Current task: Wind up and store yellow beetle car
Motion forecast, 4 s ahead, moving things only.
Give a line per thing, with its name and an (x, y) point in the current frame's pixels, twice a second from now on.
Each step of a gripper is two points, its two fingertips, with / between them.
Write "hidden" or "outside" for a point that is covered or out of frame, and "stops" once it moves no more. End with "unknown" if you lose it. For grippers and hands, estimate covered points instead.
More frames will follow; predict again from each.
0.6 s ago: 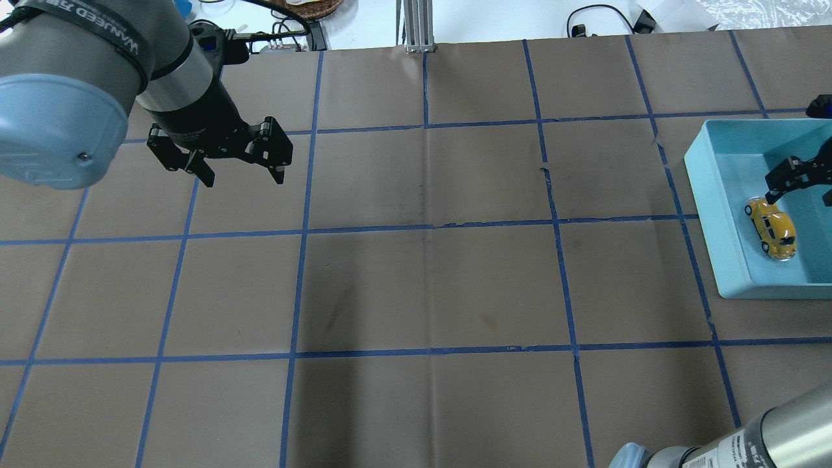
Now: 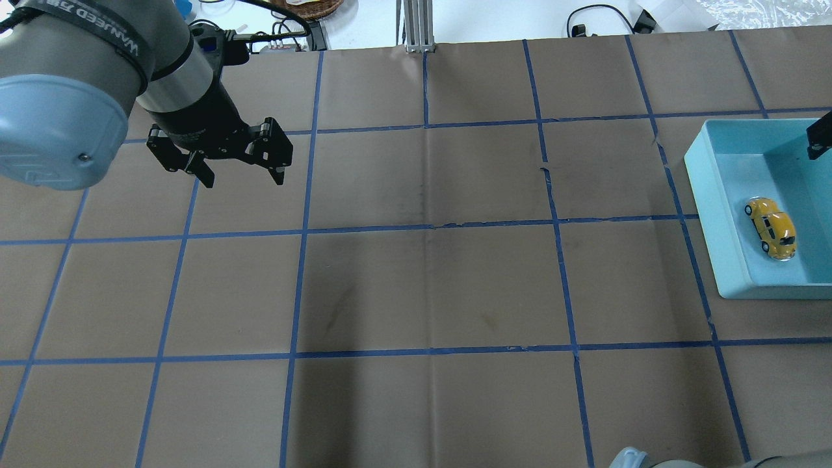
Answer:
robot's left gripper: (215, 183)/(279, 179) (207, 177)/(272, 174) (199, 177)/(265, 172) (186, 179)/(253, 173) stops
robot's right gripper: (814, 153)/outside (768, 93)/outside (639, 89)/(710, 88) (558, 118)/(625, 110) (511, 164)/(579, 165) (532, 153)/(602, 154) (556, 149)/(626, 149) stops

